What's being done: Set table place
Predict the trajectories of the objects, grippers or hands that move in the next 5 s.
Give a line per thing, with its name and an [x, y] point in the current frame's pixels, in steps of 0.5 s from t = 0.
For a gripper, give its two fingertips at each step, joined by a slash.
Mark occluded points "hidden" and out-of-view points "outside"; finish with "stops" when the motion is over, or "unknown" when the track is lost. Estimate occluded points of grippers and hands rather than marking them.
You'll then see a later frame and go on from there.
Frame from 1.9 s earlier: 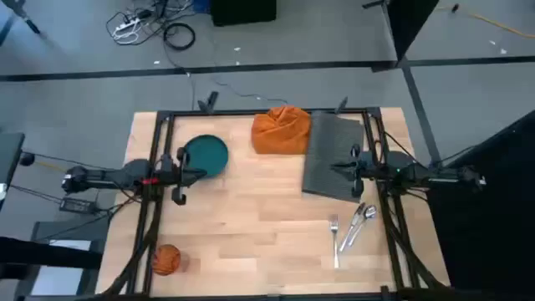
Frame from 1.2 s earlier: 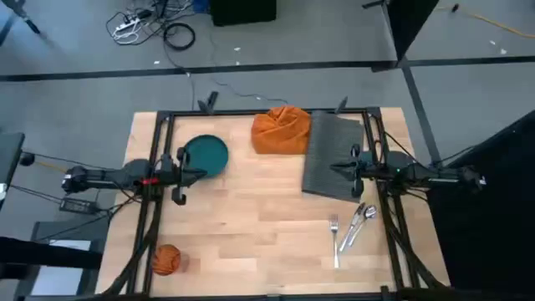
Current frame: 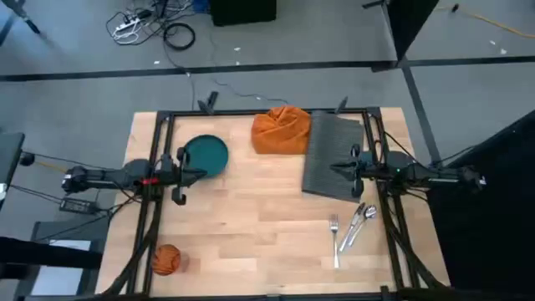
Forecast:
gray ribbed placemat: [333, 156] [333, 156] [333, 156] [333, 156] [333, 156] [333, 156] [334, 156] [332, 154] [324, 156] [320, 161] [319, 165]
left gripper: [206, 171]/[206, 174] [206, 171]/[206, 174] [205, 170]/[205, 172] [209, 158]/[209, 161] [262, 167]/[262, 170] [299, 177]/[299, 180] [310, 183]/[310, 187] [310, 181]/[310, 184] [304, 176]/[305, 180] [300, 177]/[301, 180] [298, 181]/[300, 184]
right gripper: [330, 166]/[330, 168] [330, 166]/[330, 168] [330, 166]/[330, 168] [330, 166]/[330, 168] [330, 166]/[330, 168] [330, 166]/[330, 168] [329, 166]/[329, 169] [327, 168]/[327, 171] [328, 170]/[328, 173] [326, 174]/[326, 177] [323, 179]/[323, 181]

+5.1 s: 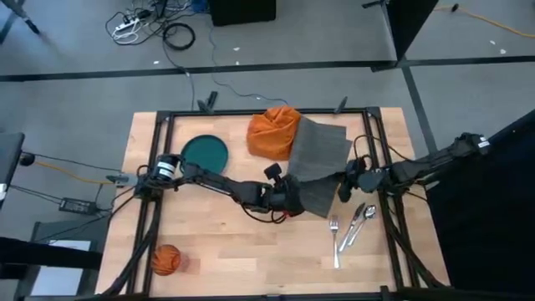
gray ribbed placemat: [318, 166] [317, 170] [314, 170] [309, 170] [303, 171] [296, 172] [287, 173] [283, 175] [281, 179] [278, 190] [278, 192]
orange cloth napkin: [274, 134] [271, 137] [268, 138] [265, 139] [262, 143] [259, 145] [259, 145] [259, 146] [261, 147] [259, 152] [259, 153]
silver fork: [335, 240] [335, 240] [335, 240] [335, 240] [335, 240] [335, 240] [335, 240] [335, 240] [335, 242] [335, 252] [335, 254]
left gripper: [298, 182]/[299, 185] [296, 188]/[299, 191] [294, 188]/[297, 192] [291, 188]/[293, 191] [286, 190]/[289, 193] [279, 192]/[283, 195] [266, 198]/[270, 201] [267, 197]/[271, 200] [268, 204]/[271, 206] [268, 215]/[270, 217] [267, 184]/[270, 191]
right gripper: [322, 180]/[322, 182] [315, 174]/[315, 176] [316, 185]/[316, 188] [311, 190]/[312, 192] [300, 181]/[300, 184] [288, 176]/[288, 179] [282, 193]/[282, 196] [291, 197]/[292, 199] [310, 198]/[311, 200] [311, 195]/[312, 197] [306, 185]/[307, 191]

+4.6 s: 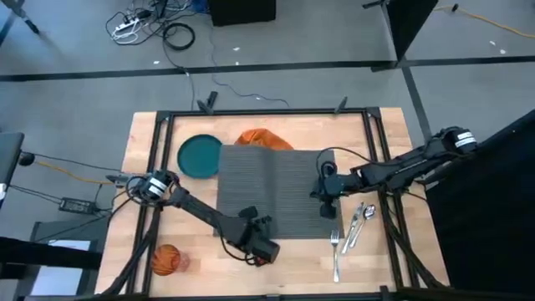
orange cloth napkin: [259, 153] [259, 153] [259, 153] [259, 152] [260, 146] [263, 135] stops
left gripper: [267, 217]/[270, 220] [266, 176]/[269, 184] [259, 144]/[263, 156] [250, 134]/[254, 143] [255, 130]/[256, 133] [262, 116]/[264, 119] [266, 115]/[268, 121] [269, 118]/[273, 128] [269, 136]/[271, 148] [267, 163]/[266, 176] [264, 191]/[261, 205]
right gripper: [310, 194]/[311, 196] [305, 183]/[306, 190] [303, 179]/[303, 188] [302, 182]/[302, 192] [301, 183]/[301, 193] [302, 184]/[302, 194] [302, 184]/[302, 194] [302, 185]/[302, 195] [302, 180]/[302, 191] [303, 173]/[303, 183] [303, 166]/[303, 176]

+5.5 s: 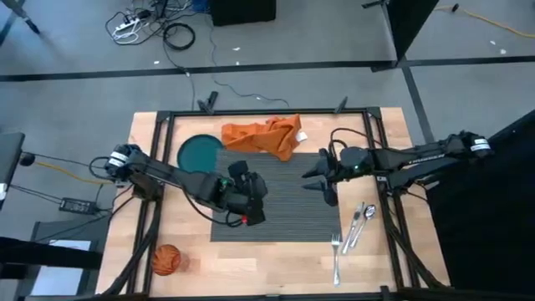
gray ribbed placemat: [275, 196] [275, 196] [275, 196] [275, 196] [275, 196] [275, 196] [275, 196] [273, 202] [272, 210] stops
silver fork: [335, 257] [335, 257] [335, 257] [335, 257] [335, 257] [335, 257] [335, 257] [335, 263] [335, 273] [335, 273] [340, 271]
left gripper: [252, 183]/[249, 198] [249, 137]/[251, 151] [240, 125]/[244, 137] [241, 130]/[243, 137] [242, 130]/[244, 135] [244, 136]/[246, 143] [248, 179]/[247, 185] [243, 207]/[242, 211] [241, 214]/[240, 218] [242, 211]/[241, 215] [243, 209]/[242, 213]
right gripper: [302, 176]/[303, 186] [298, 180]/[298, 190] [296, 181]/[297, 191] [297, 181]/[297, 191] [297, 181]/[297, 191] [298, 185]/[299, 195] [299, 199]/[300, 209] [298, 207]/[299, 217] [305, 221]/[306, 230] [318, 238]/[321, 246] [332, 249]/[337, 256]

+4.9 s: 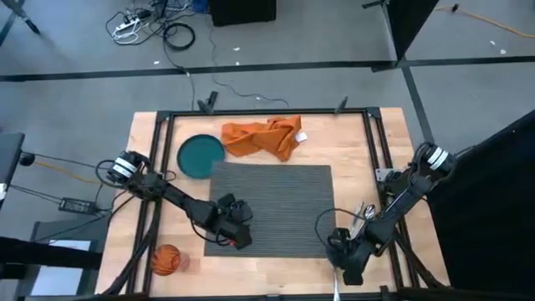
gray ribbed placemat: [272, 210] [273, 209] [273, 209] [273, 209] [273, 209] [272, 209] [274, 215] [274, 216] [276, 220] [284, 223] [284, 224]
silver fork: [335, 273] [353, 255] [359, 238] [359, 234] [359, 225] [359, 217] stops
silver knife: [353, 228] [357, 225] [358, 221] stops
left gripper: [243, 209]/[242, 213] [242, 209]/[241, 213] [242, 210]/[240, 215] [243, 213]/[241, 217] [242, 214]/[240, 218] [240, 215]/[238, 219] [238, 218]/[236, 223] [237, 226]/[234, 230] [237, 228]/[234, 232] [243, 213]/[242, 217] [253, 201]/[252, 205]
right gripper: [329, 251]/[334, 258] [340, 234]/[345, 242] [341, 218]/[346, 225] [337, 216]/[342, 224] [327, 216]/[332, 223] [319, 217]/[323, 223] [322, 225]/[326, 232] [322, 227]/[326, 234] [324, 231]/[328, 237] [316, 214]/[320, 220] [303, 198]/[305, 206]

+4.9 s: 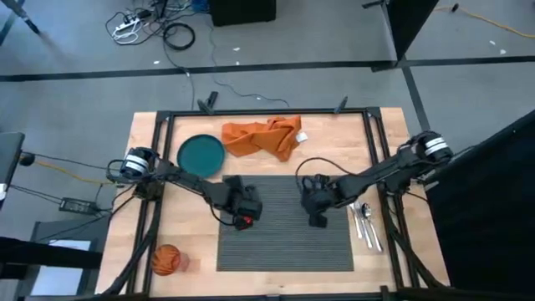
orange cloth napkin: [263, 138] [263, 138] [263, 138] [263, 138] [263, 139] [262, 143] [262, 145] [262, 145] [261, 145] [262, 147] [264, 150]
left gripper: [253, 201]/[252, 205] [252, 202]/[252, 207] [255, 197]/[254, 202] [254, 198]/[253, 202] [254, 198]/[253, 202] [259, 188]/[258, 198] [267, 167]/[268, 178] [268, 157]/[272, 168] [270, 155]/[272, 160] [270, 159]/[272, 163] [272, 166]/[273, 170]
right gripper: [303, 198]/[306, 206] [300, 199]/[303, 207] [305, 141]/[303, 149] [303, 128]/[299, 136] [297, 130]/[296, 135] [290, 141]/[289, 144] [291, 141]/[290, 144] [292, 138]/[292, 140] [297, 136]/[296, 139] [308, 146]/[307, 149] [315, 159]/[314, 162]

